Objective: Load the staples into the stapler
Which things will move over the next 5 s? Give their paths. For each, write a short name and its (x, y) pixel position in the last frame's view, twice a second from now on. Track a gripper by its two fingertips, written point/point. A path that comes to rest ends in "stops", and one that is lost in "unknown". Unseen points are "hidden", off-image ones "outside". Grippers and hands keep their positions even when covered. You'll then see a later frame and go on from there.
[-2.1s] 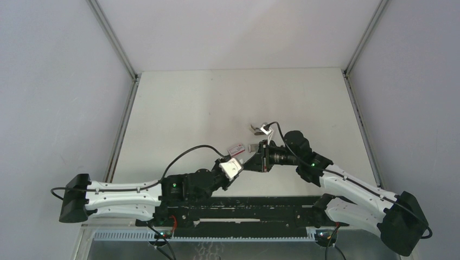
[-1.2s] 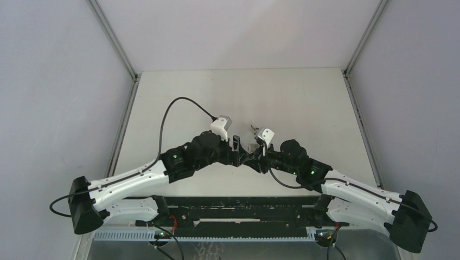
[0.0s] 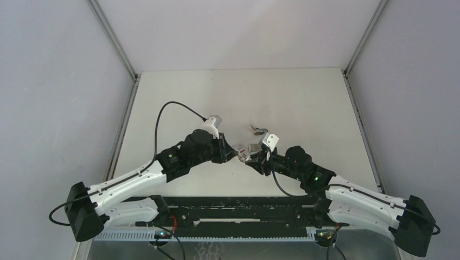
small white stapler: (242, 155) (238, 153) (230, 148) (229, 137) (233, 131) (235, 130) (235, 130) hidden hidden hidden hidden
robot's left gripper: (234, 152)/(236, 152) (228, 152)/(229, 152) (217, 147)/(218, 146) (216, 136)/(218, 135) (223, 126)/(225, 125) (224, 127)/(226, 126) (213, 126)/(225, 123) (245, 131)/(252, 136) (252, 142)/(256, 146) (256, 143)/(259, 147) (255, 146)/(257, 149)
robot's right gripper: (246, 161)/(248, 158) (247, 164)/(249, 161) (249, 174)/(256, 167) (271, 140)/(283, 138) (270, 143)/(281, 142) (268, 143)/(279, 141) (269, 142)/(280, 140) stops

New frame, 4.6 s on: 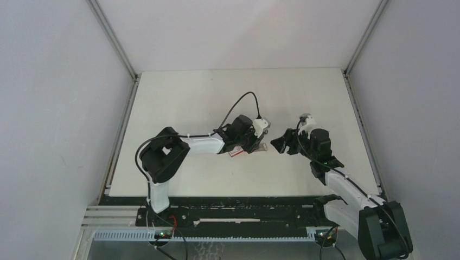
robot's left gripper: (255, 144)/(258, 147) (255, 146)/(258, 149) (257, 146)/(258, 148) (259, 146)/(259, 147) (257, 146)/(257, 146) (256, 138)/(256, 138) (254, 139)/(254, 140) (253, 141)/(253, 141) (253, 141)/(253, 141) (243, 133)/(248, 141) (212, 130)/(226, 128)
robot's right gripper: (272, 141)/(282, 140) (272, 141)/(281, 140) (272, 141)/(281, 140) (272, 142)/(281, 141) (270, 142)/(277, 140) (269, 141)/(271, 136) (259, 139)/(259, 134) (254, 138)/(254, 136) (253, 138)/(253, 137) (257, 136)/(257, 135) (262, 139)/(263, 138)

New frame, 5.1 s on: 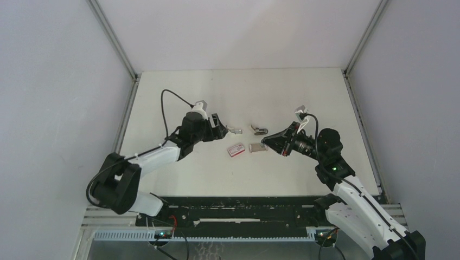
small white stapler: (235, 130) (235, 130) (234, 131) (240, 144) (243, 159) (244, 168) stops
staple strip: (262, 141) (262, 141) (261, 141) (259, 153) hidden hidden hidden hidden hidden hidden hidden
robot's left gripper: (213, 132)/(226, 130) (221, 124)/(230, 123) (226, 125)/(227, 125) (226, 127)/(228, 127) (241, 151)/(242, 152) (243, 158)/(244, 159) stops
robot's right gripper: (262, 140)/(263, 139) (263, 140)/(263, 139) (262, 140)/(263, 139) (261, 146)/(262, 145) (255, 162)/(256, 161) (248, 167)/(249, 166) (245, 168)/(247, 167) stops

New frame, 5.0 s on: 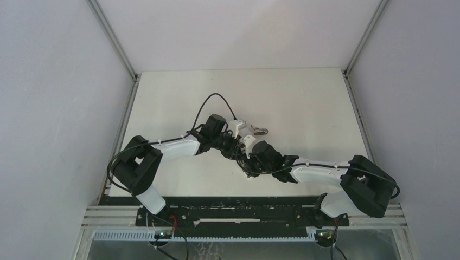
robot's left gripper: (243, 158)/(244, 159) (243, 158)/(244, 159) (243, 158)/(244, 159) (243, 158)/(244, 159) (243, 158)/(244, 158) (243, 158)/(244, 158) (243, 158)/(244, 158) (241, 156)/(248, 161) (228, 136)/(240, 141) (208, 135)/(222, 137) (206, 133)/(220, 135)
robot's right gripper: (244, 169)/(245, 167) (244, 168)/(245, 167) (245, 167)/(246, 166) (244, 169)/(246, 168) (246, 170)/(247, 169) (245, 174)/(252, 168) (245, 166)/(252, 162) (253, 167)/(262, 163) (267, 152)/(275, 151) (259, 146)/(266, 144) (257, 147)/(263, 145)

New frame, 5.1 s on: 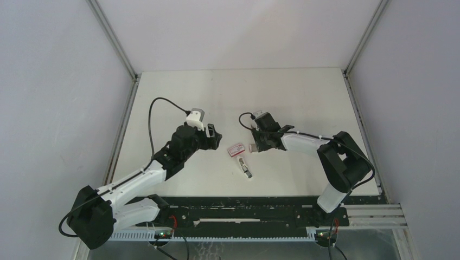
robot's left gripper: (206, 133)/(220, 135) (206, 133)/(221, 135) (206, 133)/(221, 135) (211, 135)/(224, 139) (234, 148)/(242, 162) (242, 152)/(248, 167) (243, 152)/(250, 165) (244, 154)/(249, 164) stops
robot's right gripper: (258, 147)/(264, 145) (258, 147)/(264, 145) (260, 146)/(262, 145) (255, 139)/(257, 139) (252, 155)/(253, 155) (249, 155)/(249, 155) (246, 158)/(247, 158) stops

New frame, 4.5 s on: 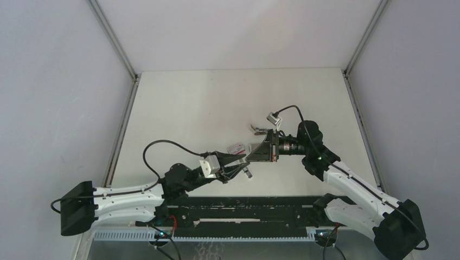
staple strip: (244, 159) (244, 159) (244, 159) (244, 159) (244, 159) (242, 160) hidden hidden hidden hidden (226, 185)
robot's left gripper: (247, 155)/(249, 161) (247, 155)/(250, 163) (248, 157)/(250, 161) (247, 156)/(250, 163) (248, 158)/(250, 161) (248, 159)/(249, 161) (231, 172)/(232, 173) (220, 187)/(221, 188) (222, 188)/(225, 190) (219, 180)/(230, 185) (192, 149)/(205, 147)
robot's right gripper: (246, 159)/(246, 159) (246, 159)/(246, 159) (246, 159)/(246, 159) (246, 159)/(246, 159) (246, 159)/(246, 160) (247, 159)/(248, 159) (255, 155)/(260, 155) (255, 162)/(262, 161) (256, 165)/(264, 163) (255, 167)/(262, 164) (237, 173)/(245, 170)

